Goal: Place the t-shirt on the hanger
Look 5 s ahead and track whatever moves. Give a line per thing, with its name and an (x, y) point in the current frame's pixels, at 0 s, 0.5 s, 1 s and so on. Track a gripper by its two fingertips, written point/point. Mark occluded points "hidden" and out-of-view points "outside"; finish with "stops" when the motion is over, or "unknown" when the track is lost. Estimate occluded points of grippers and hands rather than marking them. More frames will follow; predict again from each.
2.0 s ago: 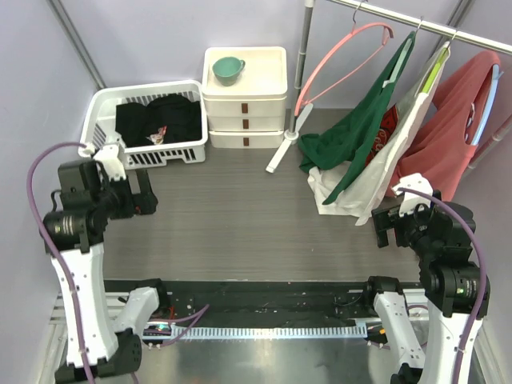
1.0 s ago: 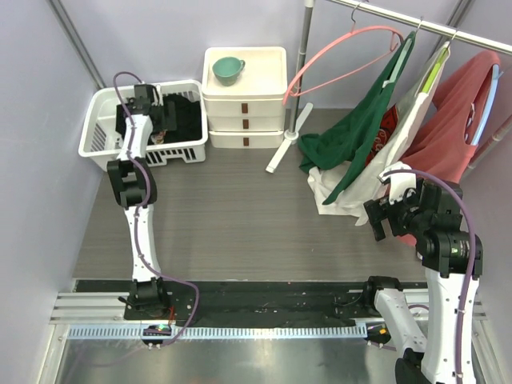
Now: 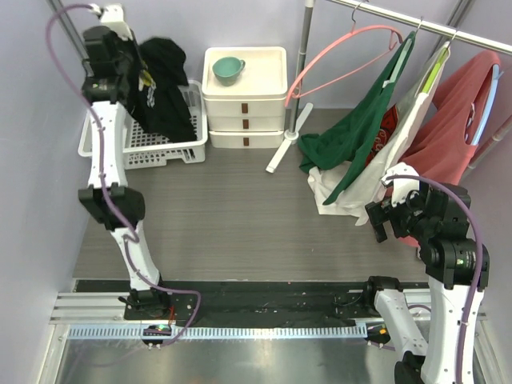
black printed t-shirt: (159, 91) (175, 128) (220, 181) (253, 222) (257, 223) (259, 223) (255, 220) (241, 205) stops
robot's left gripper: (141, 51)/(141, 51) (135, 16)/(135, 16) (224, 130)/(224, 130) (232, 196)/(247, 217) (200, 200)/(213, 208) (206, 209)/(216, 214) (211, 216)/(211, 216) (183, 164)/(183, 164) (186, 188)/(186, 188) (181, 205)/(193, 219) (203, 203)/(213, 221)
robot's right gripper: (373, 219)/(404, 203) (360, 225)/(388, 205) (347, 226)/(367, 207) (347, 222)/(366, 202) (315, 227)/(326, 207) (277, 210)/(287, 190) (273, 197)/(273, 197) (287, 162)/(287, 162) (302, 168)/(302, 168) (295, 202)/(295, 202) (294, 197)/(294, 197)

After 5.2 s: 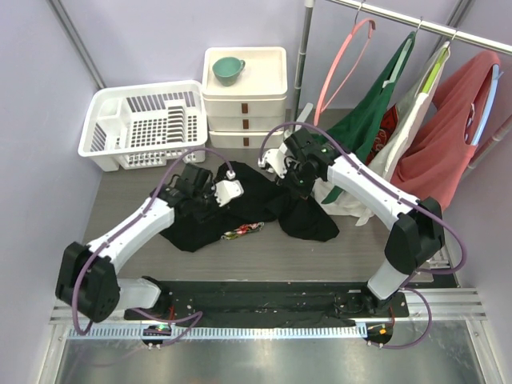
black printed t-shirt: (243, 208) (239, 183) (235, 151) (255, 216) (253, 236) stops
pink hanger: (344, 66) (345, 66) (346, 66) (346, 68) (349, 68) (352, 68) (353, 68) (351, 68) (352, 65) (356, 80) (334, 132)
robot's left gripper: (208, 204)/(213, 215) (184, 159)/(184, 159) (149, 82)/(149, 82) (176, 222)/(176, 222) (187, 246)/(187, 246) (179, 213)/(197, 233) (178, 194)/(200, 218) (175, 198)/(197, 221) (173, 198)/(196, 221) (172, 197)/(195, 220) (179, 199)/(201, 223)
robot's right gripper: (295, 197)/(295, 197) (300, 164)/(300, 164) (343, 51)/(343, 51) (324, 196)/(324, 196) (309, 224)/(309, 224) (300, 206)/(311, 180) (343, 83)/(386, 66) (344, 87)/(375, 78) (352, 82)/(354, 82) (361, 81)/(364, 80) (353, 151)/(355, 149)

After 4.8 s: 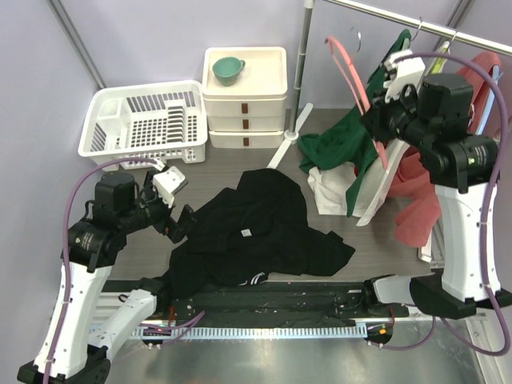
pink hanger: (358, 98) (308, 170) (271, 215) (268, 232) (260, 227) (267, 228) (312, 232) (307, 224) (302, 222) (301, 222) (296, 222)
robot's left gripper: (175, 198)/(198, 221) (190, 197)/(208, 227) (212, 199)/(222, 227) (225, 233)/(226, 235) (220, 228)/(220, 229) (216, 228)/(221, 245) (221, 236)/(223, 253) (221, 241)/(223, 257) (224, 240)/(225, 247) (224, 233)/(225, 243) (222, 226)/(224, 244)
robot's right gripper: (363, 118)/(366, 117) (329, 187)/(330, 185) (306, 224)/(306, 221) (299, 232)/(300, 207) (269, 229)/(269, 201) (274, 214)/(274, 212) (315, 222)/(315, 219) (306, 211)/(306, 209) (301, 210)/(301, 208) (299, 210)/(299, 208) (294, 209)/(294, 207)

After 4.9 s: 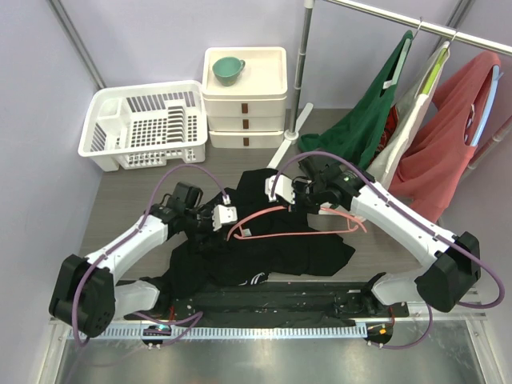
black printed t-shirt: (254, 236) (254, 236) (254, 236) (254, 236) (254, 236) (253, 235) (252, 234) (249, 234) (248, 235) (244, 236) (243, 237)
pink hanger: (297, 221) (295, 225) (295, 224) (295, 225) (290, 223) (278, 223) (257, 227) (240, 229) (234, 230) (227, 236) (226, 239)
robot's left gripper: (221, 225)/(224, 246) (224, 231)/(224, 235) (223, 230)/(223, 244) (222, 239)/(222, 241) (225, 229)/(225, 229) (226, 221)/(226, 221) (228, 220)/(228, 221) (227, 213)/(229, 226) (228, 221)/(229, 224) (221, 233)/(221, 236) (222, 236)/(221, 240)
robot's right gripper: (295, 209)/(295, 207) (294, 213)/(294, 211) (297, 213)/(297, 211) (296, 215)/(296, 213) (293, 211)/(293, 209) (281, 208)/(281, 206) (254, 217)/(253, 215) (240, 216)/(240, 213) (237, 218)/(237, 216) (256, 205)/(267, 175) (262, 227)/(276, 208)

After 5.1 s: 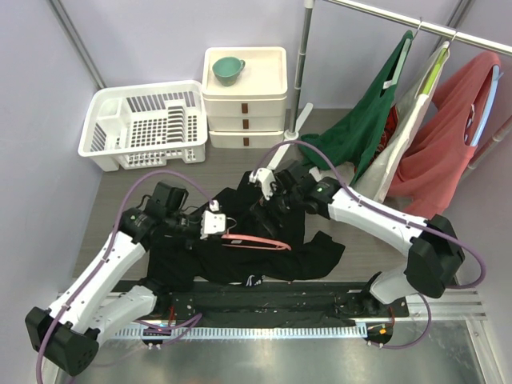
black printed t-shirt: (243, 237) (243, 237) (243, 237) (243, 235) (244, 232) (240, 228) (238, 224) (238, 224) (240, 224) (251, 221) (257, 224)
pink hanger: (226, 240) (225, 242) (226, 238) (222, 236) (223, 234) (228, 213) (227, 209) (229, 209) (232, 209) (244, 205) (254, 207)
robot's left gripper: (222, 236)/(221, 240) (220, 237)/(220, 240) (216, 232)/(217, 236) (208, 227)/(209, 231) (208, 229)/(209, 232) (219, 202)/(220, 206) (217, 196)/(219, 200) (220, 196)/(221, 200) (219, 196)/(220, 201) (199, 206)/(201, 210) (193, 197)/(199, 219)
robot's right gripper: (259, 234)/(272, 214) (259, 237)/(267, 224) (286, 227)/(286, 227) (294, 224)/(294, 224) (295, 211)/(295, 211) (273, 198)/(274, 195) (284, 202)/(290, 171) (277, 203)/(277, 193) (263, 204)/(263, 200) (282, 197)/(283, 194) (291, 200)/(291, 196)

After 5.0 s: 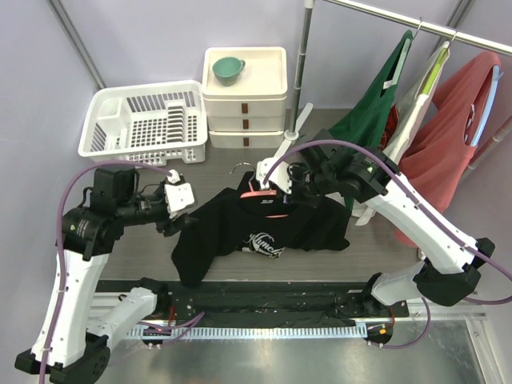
black printed t-shirt: (257, 224) (251, 223) (247, 225) (245, 225) (245, 224) stops
pink hanger: (254, 207) (245, 207) (238, 219) (236, 221) (235, 220) (237, 218) (238, 219) (246, 213) (241, 212) (239, 211) (243, 208)
robot's left gripper: (193, 197)/(199, 219) (216, 200)/(219, 213) (213, 217)/(213, 219) (213, 218)/(213, 221) (214, 215)/(214, 217) (220, 213)/(220, 215) (207, 210)/(210, 225) (197, 184)/(207, 216) (232, 189)/(234, 200) (233, 203)/(233, 204) (238, 200)/(238, 201)
robot's right gripper: (291, 200)/(291, 196) (277, 200)/(277, 197) (286, 227)/(288, 193) (292, 220)/(292, 217) (292, 218)/(292, 214) (273, 213)/(273, 207) (274, 207)/(274, 203) (283, 203)/(283, 199) (274, 203)/(275, 199) (284, 209)/(285, 200) (288, 221)/(291, 192)

